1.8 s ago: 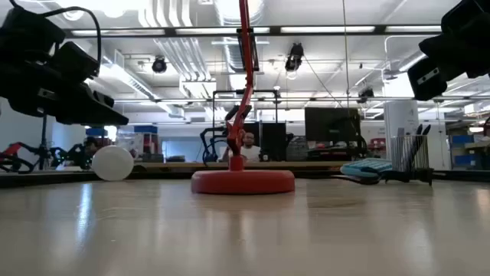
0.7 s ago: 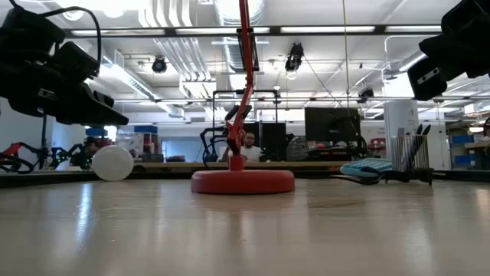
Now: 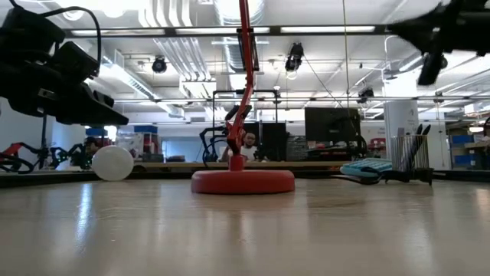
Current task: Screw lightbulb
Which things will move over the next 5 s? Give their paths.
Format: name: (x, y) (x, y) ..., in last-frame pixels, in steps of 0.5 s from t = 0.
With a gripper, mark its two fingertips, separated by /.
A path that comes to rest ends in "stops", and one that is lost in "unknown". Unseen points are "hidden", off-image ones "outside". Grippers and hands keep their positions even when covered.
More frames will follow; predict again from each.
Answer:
robot's left gripper: (127, 126)/(127, 126) (129, 122)/(129, 122) (140, 76)/(140, 76) (140, 62)/(140, 62) (136, 55)/(136, 55) (128, 79)/(128, 79) (129, 99)/(131, 88) (125, 98)/(129, 75) (125, 99)/(131, 76) stops
robot's right gripper: (381, 42)/(381, 43) (349, 22)/(349, 23) (293, 62)/(294, 63) (249, 88)/(250, 89) (292, 118)/(293, 118) (269, 106)/(278, 115) (241, 91)/(260, 112) (255, 95)/(268, 120) (239, 91)/(247, 116) (227, 99)/(234, 119) (230, 105)/(233, 114)

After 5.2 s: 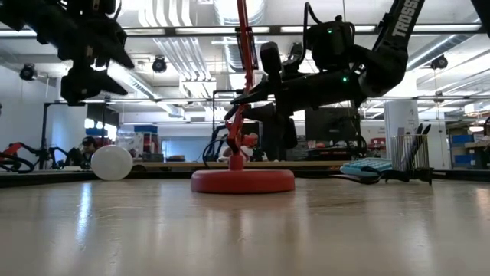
red desk lamp: (243, 103) (240, 103) (253, 98) (303, 89) (310, 99) (285, 125) (276, 137) (277, 140) stops
robot's left gripper: (127, 94)/(134, 70) (143, 50)/(149, 28) (140, 25)/(147, 7) (139, 27)/(146, 9) (137, 24)/(144, 6) (138, 22)/(143, 1) (130, 31)/(135, 12) (112, 96)/(126, 91) (122, 105)/(137, 100) (120, 118)/(136, 117) (108, 144)/(121, 145)
robot's right gripper: (231, 106)/(233, 113) (228, 101)/(230, 108) (247, 82)/(251, 88) (302, 77)/(306, 81) (348, 126)/(352, 127) (360, 165)/(365, 164) (344, 152)/(355, 153) (304, 83)/(325, 95) (313, 37)/(328, 60) (317, 33)/(327, 55) (317, 34)/(328, 56)

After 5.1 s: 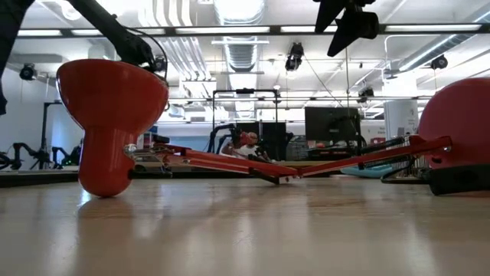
white light bulb: hidden hidden hidden hidden hidden (151, 163) (155, 163) (157, 163) (160, 163) stops
robot's left gripper: (108, 147)/(120, 148) (112, 142)/(124, 146) (104, 157)/(116, 160) (127, 153)/(139, 146) (141, 137)/(150, 132) (145, 146)/(141, 147) (151, 157)/(152, 159) (149, 163)/(145, 165) (153, 158)/(152, 164) (150, 169)/(151, 174) (150, 179)/(149, 182)
robot's right gripper: (316, 34)/(328, 56) (314, 38)/(325, 59) (311, 42)/(325, 62) (310, 44)/(324, 62) (310, 44)/(324, 63) (309, 44)/(326, 62) (310, 39)/(329, 60) (306, 48)/(326, 66) (305, 49)/(326, 66) (296, 56)/(318, 73) (290, 56)/(311, 73)

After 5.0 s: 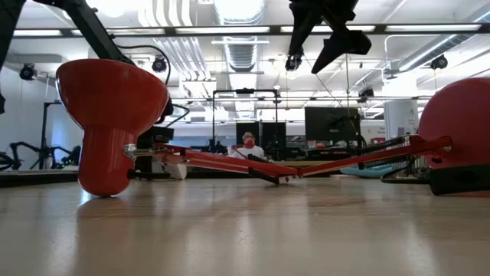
white light bulb: (163, 163) (165, 163) (174, 139) (183, 61) (149, 21) (99, 2) (90, 10) (128, 19) (139, 33) (140, 37) (135, 41)
robot's left gripper: (150, 179)/(149, 182) (151, 180)/(152, 183) (165, 152)/(168, 150) (182, 78)/(186, 71) (175, 34)/(177, 23) (113, 0)/outside (104, 51)/(100, 36) (132, 70)/(132, 57) (140, 89)/(141, 77) (141, 93)/(142, 83) (139, 91)/(137, 81)
robot's right gripper: (290, 56)/(311, 73) (287, 54)/(306, 71) outside/(287, 9) outside outside outside outside outside/(148, 3) (132, 7)/(154, 27) (125, 16)/(148, 36) (121, 19)/(144, 39)

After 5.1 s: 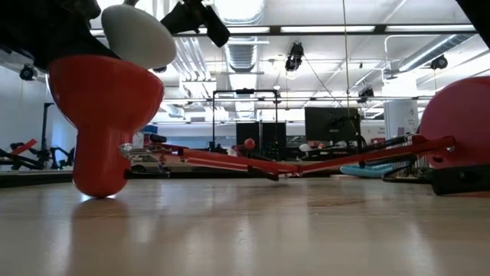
red desk lamp: (273, 140) (269, 137) (264, 135) stops
white light bulb: (134, 42) (132, 43) (130, 43) (131, 53) (133, 58) (134, 62) (135, 62) (133, 65) (131, 67) (128, 67) (125, 60)
robot's left gripper: (138, 91)/(136, 81) (125, 98)/(119, 89) (136, 92)/(128, 78) (133, 101)/(117, 79) (128, 85)/(108, 62) (129, 103)/(112, 85) (122, 89)/(101, 70) (120, 94)/(101, 80) (115, 96)/(95, 79) (116, 92)/(99, 75) (120, 78)/(105, 59)
robot's right gripper: (120, 18)/(143, 39) (119, 24)/(143, 43) (119, 24)/(142, 44) (116, 22)/(139, 42) (123, 13)/(146, 33) (209, 8)/(227, 23) (186, 47)/(208, 65) (188, 61)/(205, 81) (157, 64)/(178, 96) (142, 47)/(164, 82) (141, 59)/(165, 89)

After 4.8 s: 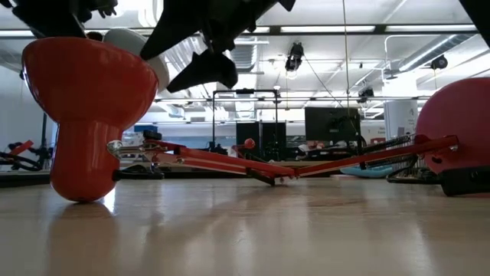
white light bulb: (126, 65) (124, 53) (118, 30) (113, 31) (108, 40) (103, 41) (104, 42) (98, 42) (95, 30) (93, 24) (91, 34)
robot's left gripper: (119, 83)/(103, 64) (116, 80)/(100, 61) (123, 70)/(105, 44) (120, 92)/(98, 72) (110, 98)/(87, 81) (100, 93)/(72, 70) (94, 91)/(64, 64) (89, 88)/(58, 59) (85, 74)/(53, 38) (84, 75)/(47, 38) (78, 80)/(38, 43)
robot's right gripper: (143, 60)/(166, 90) (136, 44)/(160, 76) (139, 22)/(160, 54) (136, 13)/(156, 47) (129, 25)/(151, 57) (129, 23)/(151, 57) (127, 19)/(150, 55) (121, 9)/(145, 49) outside/(140, 42) outside/(138, 39) (113, 16)/(140, 57)

